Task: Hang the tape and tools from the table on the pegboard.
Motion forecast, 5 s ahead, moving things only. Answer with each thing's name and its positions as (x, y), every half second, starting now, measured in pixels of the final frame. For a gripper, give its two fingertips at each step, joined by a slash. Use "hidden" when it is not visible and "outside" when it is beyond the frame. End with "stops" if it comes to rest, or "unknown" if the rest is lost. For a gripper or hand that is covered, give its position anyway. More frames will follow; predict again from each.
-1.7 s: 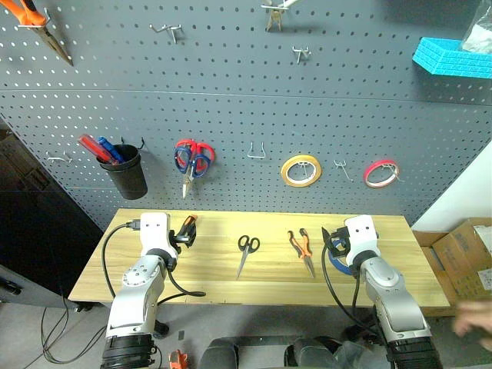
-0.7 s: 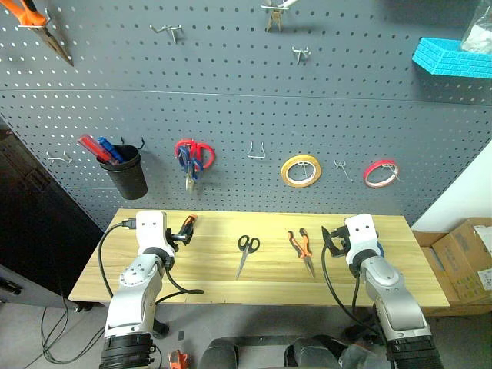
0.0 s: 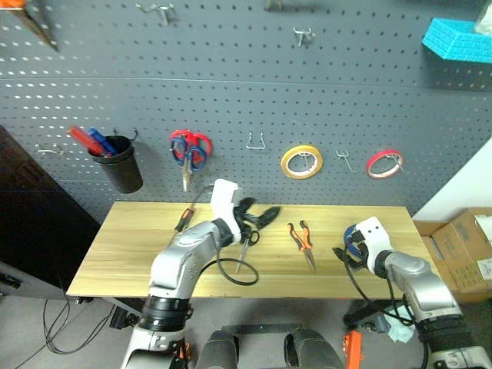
blue tape roll: (361, 240) (364, 229) (365, 223) (365, 217) (350, 183) (346, 173) (341, 173) (335, 168) (345, 164) (355, 162) (357, 161)
orange and black pliers: (304, 243) (303, 234) (303, 229) (303, 232) (301, 239) (301, 242) (300, 244) (299, 241) (303, 238) (306, 237) (303, 234)
small black scissors: (246, 246) (243, 237) (241, 232) (242, 235) (243, 243) (242, 247) (242, 248) (241, 245) (245, 240) (248, 237) (248, 236)
orange and black screwdriver: (179, 229) (171, 222) (167, 218) (168, 220) (172, 228) hidden hidden (172, 233) (174, 227) (176, 223) (175, 222)
left gripper: (254, 199)/(281, 208) (285, 227)/(310, 239) (304, 243)/(328, 256) (298, 226)/(321, 240) (291, 192)/(311, 204) (293, 176)/(315, 187) (282, 192)/(306, 202) (262, 232)/(286, 240) (252, 253)/(277, 258) (252, 254)/(276, 258) (251, 250)/(275, 255)
right gripper: (332, 248)/(358, 238) (341, 241)/(366, 232) (350, 237)/(370, 229) (351, 232)/(361, 226) (329, 202)/(335, 197) (327, 191)/(334, 185) (323, 217)/(340, 210) (303, 242)/(329, 233) (295, 241)/(319, 234) (300, 240)/(317, 236) (300, 238)/(307, 236)

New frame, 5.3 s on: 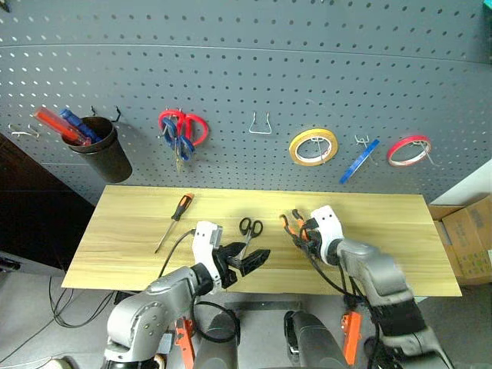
blue tape roll: (359, 161) (357, 164) (360, 168) (358, 170) (361, 173) (349, 169) (348, 164) (349, 163) (350, 162) (348, 161) (359, 165)
orange and black pliers: (298, 231) (261, 141) (259, 106) (274, 125) (274, 128) (261, 126) (257, 120) (257, 119) (258, 118) (254, 115) (268, 118)
small black scissors: (248, 236) (249, 237) (251, 238) (254, 238) (254, 241) (247, 241) (246, 239) (246, 238) (246, 238) (235, 231) (189, 201)
left gripper: (246, 244)/(271, 251) (234, 198)/(254, 196) (230, 185)/(249, 181) (225, 183)/(244, 178) (218, 194)/(244, 196) (224, 241)/(249, 243) (229, 251)/(256, 255) (234, 246)/(253, 247) (241, 243)/(246, 244) (230, 236)/(234, 238) (183, 211)/(188, 212)
right gripper: (295, 238)/(302, 234) (254, 152)/(264, 151) (252, 117)/(261, 115) (266, 132)/(276, 131) (271, 152)/(301, 148) (264, 234)/(278, 203) (278, 248)/(283, 214) (274, 248)/(279, 214) (276, 250)/(280, 215) (273, 248)/(279, 214) (257, 230)/(273, 196)

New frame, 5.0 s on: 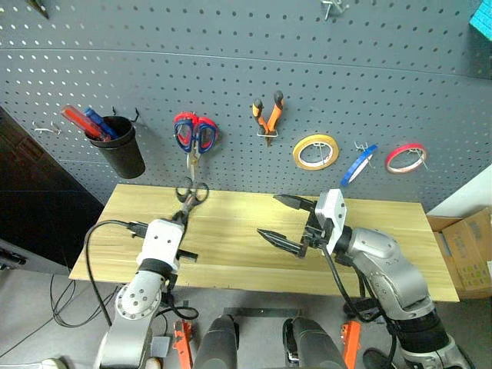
blue tape roll: (359, 165) (358, 172) (356, 176) (354, 179) (353, 180) (351, 179) (348, 172) (361, 158) (361, 144) (363, 144) (366, 151)
orange and black pliers: (268, 118) (272, 126) (271, 131) (271, 135) (269, 137) (268, 137) (263, 131) (264, 110) (258, 91) (258, 90) (264, 97)
small black scissors: (189, 201) (176, 151) (187, 153) (198, 155) (195, 160) (197, 156) (189, 152) (180, 132) (163, 117) (164, 117) (171, 120)
orange and black screwdriver: hidden (184, 223) (185, 226) (186, 228) (186, 229) (185, 229) (180, 228) (174, 217) (165, 209) (178, 208) (171, 218)
left gripper: (183, 211)/(188, 212) (169, 164)/(175, 165) (180, 165)/(186, 167) (191, 168)/(196, 171) (188, 173)/(194, 175) (174, 175)/(198, 180) (153, 214)/(185, 216) (151, 213)/(183, 214) (156, 202)/(188, 204) (179, 200)/(185, 202) (170, 211)/(177, 213)
right gripper: (257, 230)/(273, 196) (252, 207)/(271, 176) (254, 205)/(275, 174) (256, 204)/(278, 173) (258, 204)/(279, 173) (255, 208)/(276, 177) (236, 226)/(256, 193) (204, 221)/(223, 191) (219, 228)/(240, 200) (224, 216)/(246, 191) (241, 225)/(261, 197)

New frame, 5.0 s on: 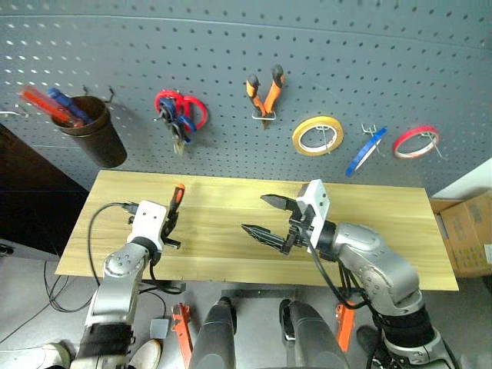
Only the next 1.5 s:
blue tape roll: (366, 151) (367, 173) (368, 181) (364, 179)
orange and black pliers: (264, 97) (284, 125) (286, 132) (282, 133)
small black scissors: (171, 120) (206, 138) (210, 146) (208, 148)
orange and black screwdriver: (171, 218) (85, 78) (132, 78) (144, 126)
left gripper: (170, 211)/(177, 213) (78, 68)/(89, 68) (128, 72)/(138, 72) (136, 118)/(151, 115)
right gripper: (241, 225)/(261, 197) (207, 150)/(230, 131) (203, 153)/(227, 135) (210, 158)/(234, 140)

